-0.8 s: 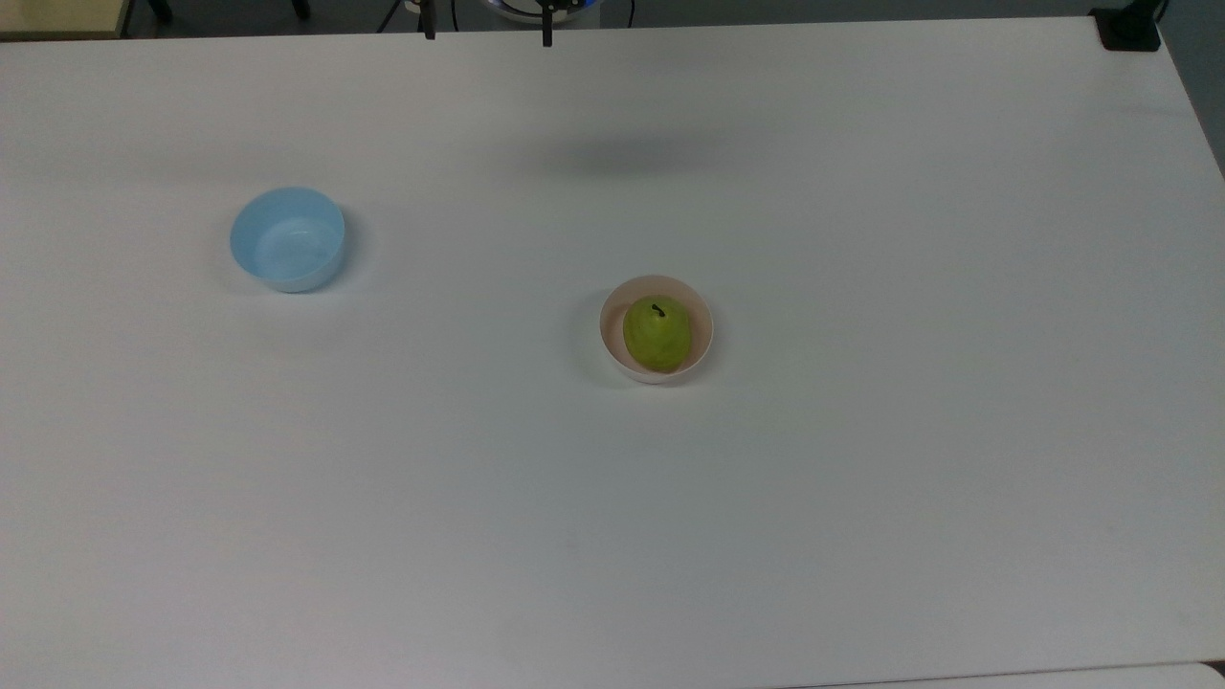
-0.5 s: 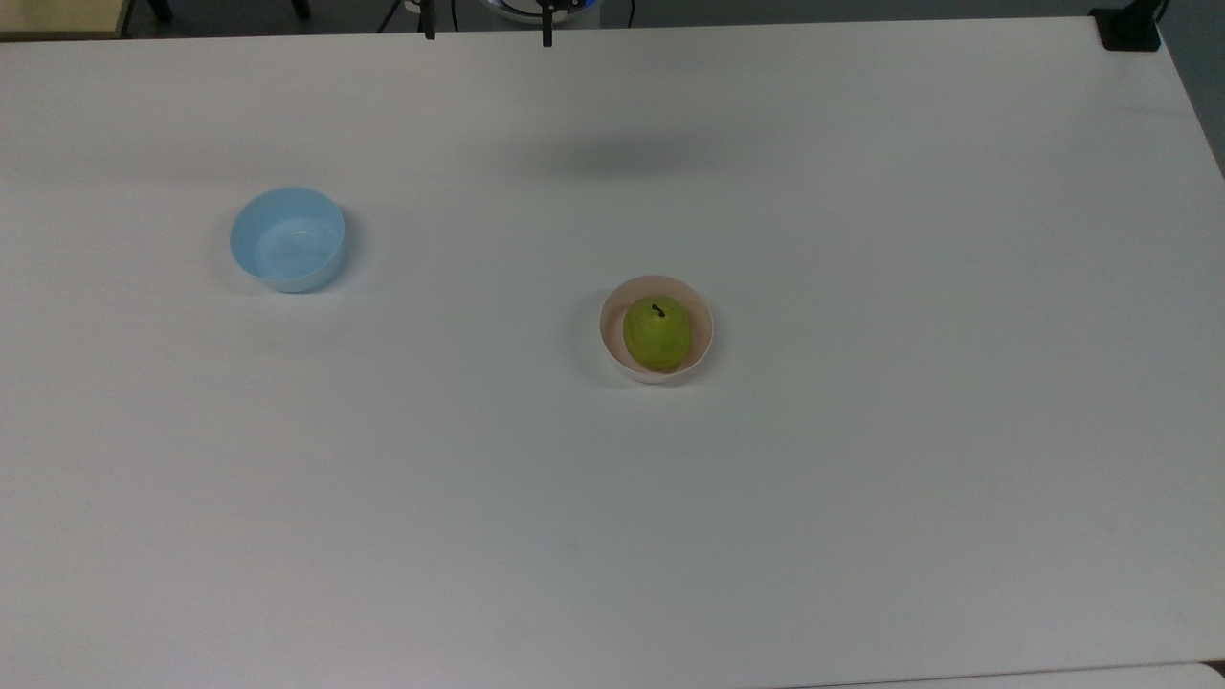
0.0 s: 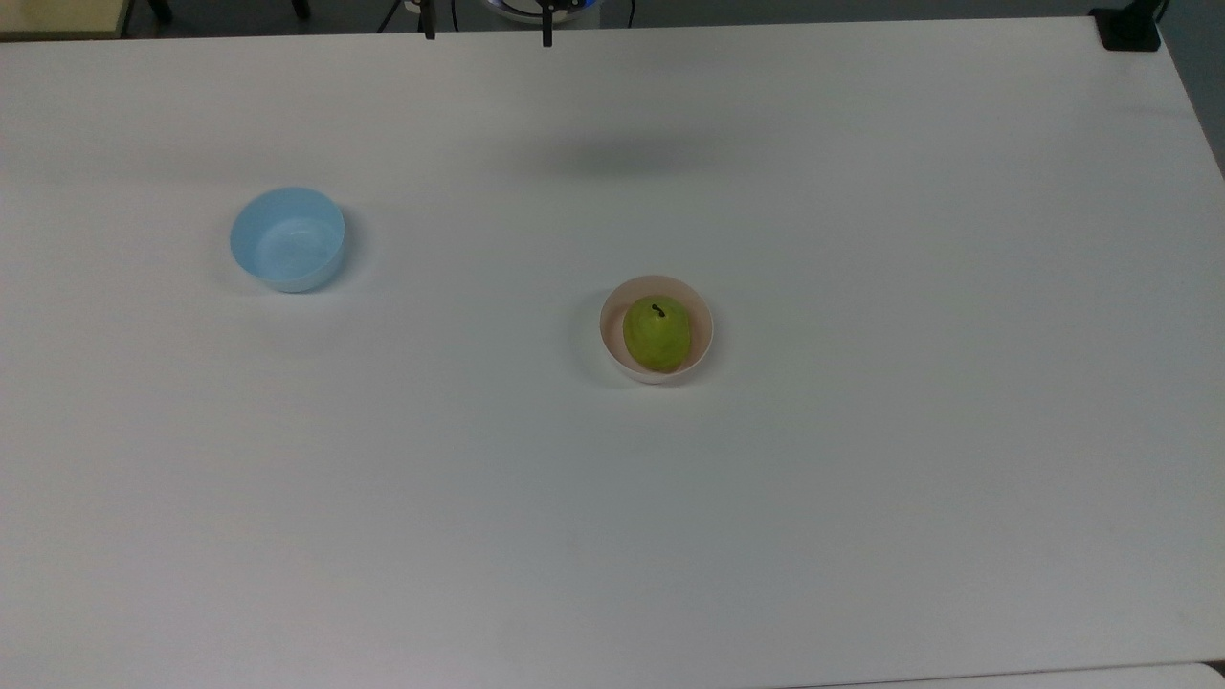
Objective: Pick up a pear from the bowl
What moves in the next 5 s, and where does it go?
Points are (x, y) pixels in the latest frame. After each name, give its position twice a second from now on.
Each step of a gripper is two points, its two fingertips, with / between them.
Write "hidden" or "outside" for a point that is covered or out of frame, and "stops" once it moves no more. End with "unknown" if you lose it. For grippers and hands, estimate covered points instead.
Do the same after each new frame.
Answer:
black two-finger gripper: (431, 38)/(547, 46) (431, 38)/(547, 46) (431, 38)/(547, 46) (431, 38)/(547, 46) (431, 38)/(547, 46) (433, 41)/(549, 46) (449, 70)/(564, 69) (484, 124)/(596, 117) (523, 173)/(630, 161) (550, 209)/(653, 194) (575, 256)/(673, 238)

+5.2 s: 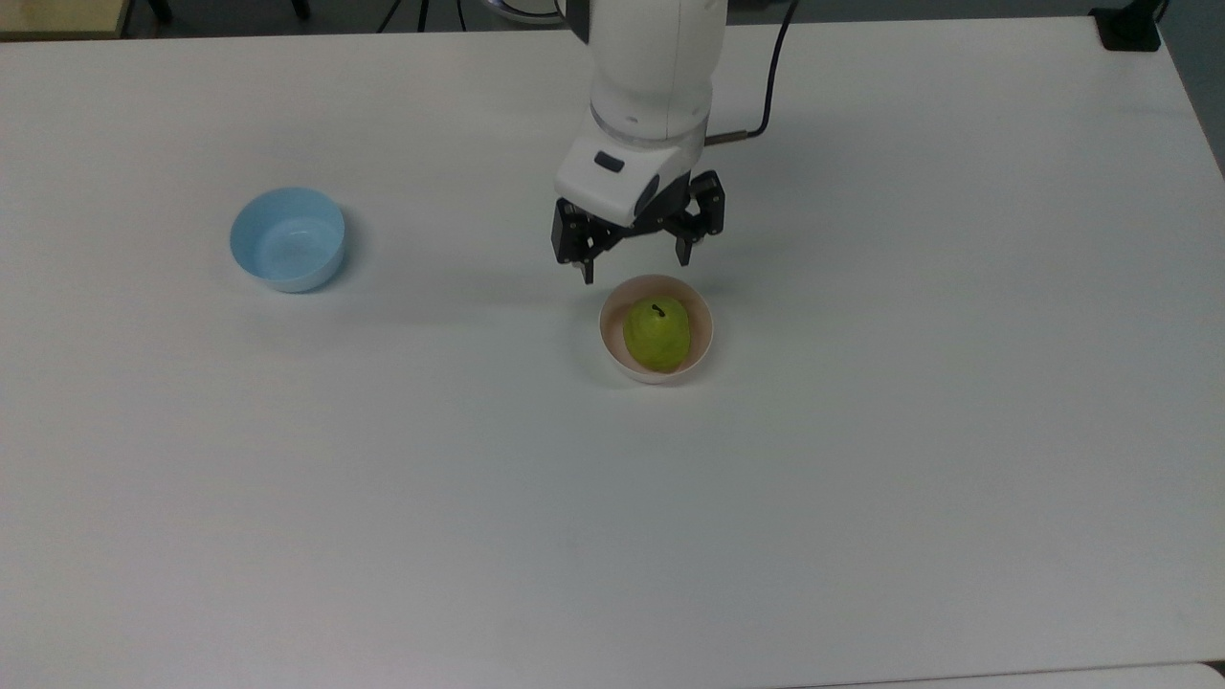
green pear: (658, 333) (658, 333) (658, 333) (658, 333) (657, 337) (658, 331) (635, 309) (541, 325) (472, 351) (460, 371) (457, 375)
black two-finger gripper: (590, 283)/(683, 264) (604, 317)/(693, 298) (617, 326)/(698, 307) (622, 339)/(692, 322) (627, 342)/(688, 327) (628, 337)/(691, 322) (602, 312)/(670, 300) (505, 325)/(578, 319) (435, 352)/(510, 348) (420, 370)/(500, 366) (407, 333)/(505, 332)

